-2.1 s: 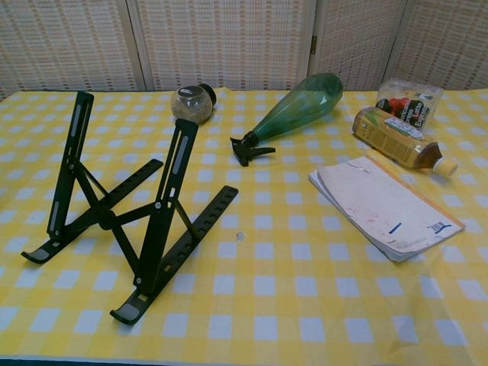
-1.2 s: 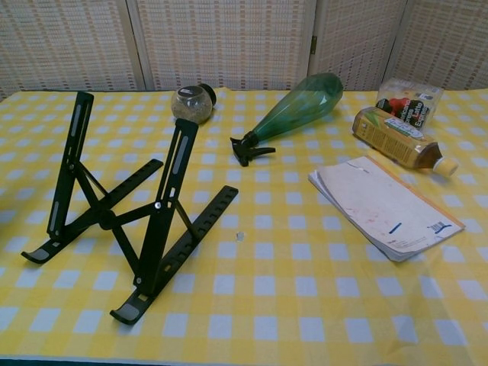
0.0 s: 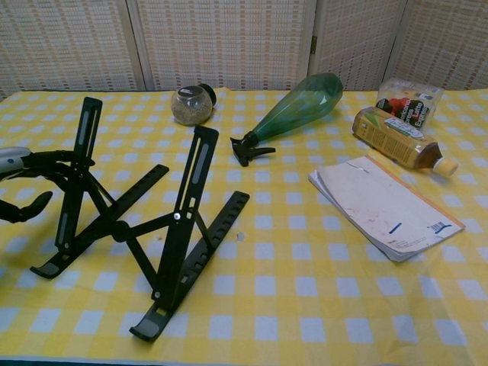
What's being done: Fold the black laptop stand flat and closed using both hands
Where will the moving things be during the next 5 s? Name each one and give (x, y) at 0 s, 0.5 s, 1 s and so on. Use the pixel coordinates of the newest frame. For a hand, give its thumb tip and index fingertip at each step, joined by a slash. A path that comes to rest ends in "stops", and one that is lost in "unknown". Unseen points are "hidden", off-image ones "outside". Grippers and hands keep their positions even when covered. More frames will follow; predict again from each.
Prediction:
black laptop stand: (141, 223) (168, 236) (169, 239) (161, 241) (155, 244) (152, 246) (143, 254) (131, 265) (131, 265) (131, 269) (133, 269)
left robot hand: (51, 192)/(93, 162) (68, 198)/(116, 166) (73, 175)/(107, 159) (61, 158)/(85, 142) (47, 157)/(76, 141) (43, 155)/(78, 143) (39, 155)/(85, 125) (37, 160)/(84, 119) (38, 165)/(87, 124) (45, 176)/(95, 141) (58, 194)/(110, 178)
right robot hand: outside (486, 179)/(458, 92) (427, 233)/(354, 136) (363, 250)/(287, 156) (274, 262)/(224, 175) (229, 259)/(187, 187) (190, 268)/(160, 201) (165, 297)/(139, 226) (174, 309)/(145, 242) (181, 317)/(148, 247) (197, 319)/(158, 233)

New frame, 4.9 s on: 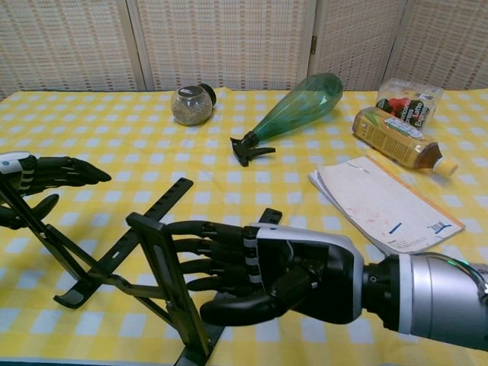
black laptop stand: (133, 269) (133, 269) (130, 266) (150, 244) (147, 245) (147, 242) (143, 243) (136, 251) (132, 254) stops
left robot hand: (58, 195)/(111, 178) (57, 191)/(109, 176) (53, 191)/(107, 179) (54, 194)/(107, 185) (50, 189)/(104, 182) (47, 193)/(103, 180) (47, 210)/(99, 171) (41, 227)/(95, 191) (39, 243)/(90, 208) (40, 268)/(85, 218) (52, 268)/(97, 223)
right robot hand: (201, 312)/(160, 230) (178, 349)/(149, 246) (140, 339)/(126, 238) (156, 307)/(142, 216) (179, 291)/(150, 202) (199, 270)/(161, 183) (215, 283)/(157, 188) (209, 308)/(131, 202) (199, 319)/(120, 212) (196, 326)/(118, 221) (198, 330)/(119, 225)

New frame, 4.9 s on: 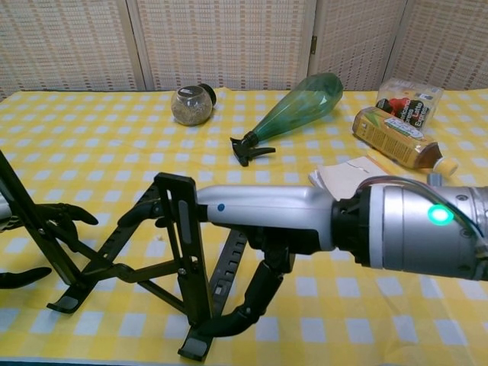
black laptop stand: (131, 255) (131, 255) (130, 258) (134, 258) (136, 255) (151, 245) (167, 253) (168, 255) (168, 256) (168, 256) (172, 259)
left robot hand: (51, 269)/(98, 223) (54, 265)/(97, 223) (56, 263)/(97, 225) (52, 262)/(95, 223) (31, 244)/(76, 183) (14, 205)/(50, 139) (25, 168)/(60, 104) (81, 191)/(122, 127) (123, 204)/(167, 142) (124, 204)/(167, 144) (130, 210)/(170, 147)
right robot hand: (197, 330)/(119, 224) (198, 330)/(120, 226) (199, 332)/(122, 227) (193, 326)/(123, 222) (177, 292)/(127, 194) (209, 233)/(180, 148) (292, 169)/(267, 94) (281, 203)/(243, 145) (267, 237)/(230, 201) (262, 262)/(234, 238) (259, 268)/(233, 246)

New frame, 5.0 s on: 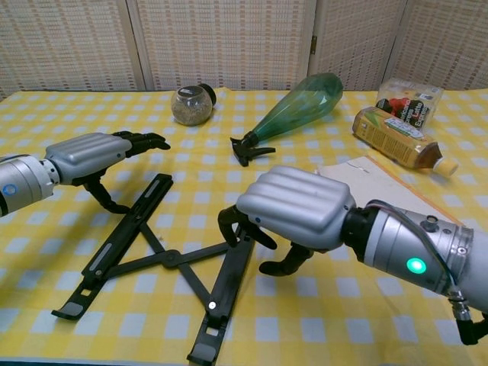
black laptop stand: (172, 259) (176, 262) (178, 263) (178, 262) (181, 265) (183, 267) (183, 268) (183, 268) (180, 266) (194, 255) (206, 249)
left robot hand: (130, 210)/(170, 147) (133, 214)/(170, 149) (135, 217)/(173, 154) (144, 220)/(182, 159) (162, 228)/(201, 166) (150, 217)/(186, 151) (131, 208)/(163, 138) (121, 207)/(151, 138) (116, 205)/(145, 136) (113, 202)/(141, 132) (108, 192)/(134, 120)
right robot hand: (259, 268)/(233, 246) (262, 282)/(230, 254) (249, 280)/(218, 253) (235, 270)/(204, 243) (228, 264)/(197, 236) (230, 268)/(160, 212) (232, 280)/(144, 232) (232, 288)/(145, 249) (224, 285)/(140, 249) (225, 267)/(166, 240) (235, 245)/(179, 210)

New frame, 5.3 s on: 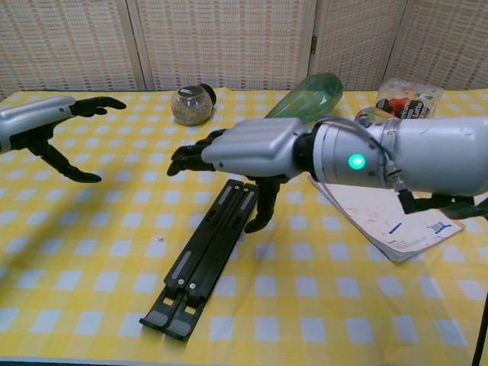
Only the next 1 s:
left robot hand: (101, 179)/(126, 107) (20, 141)/(35, 57) outside
right robot hand: (246, 231)/(169, 174) (424, 168)/(371, 80) outside

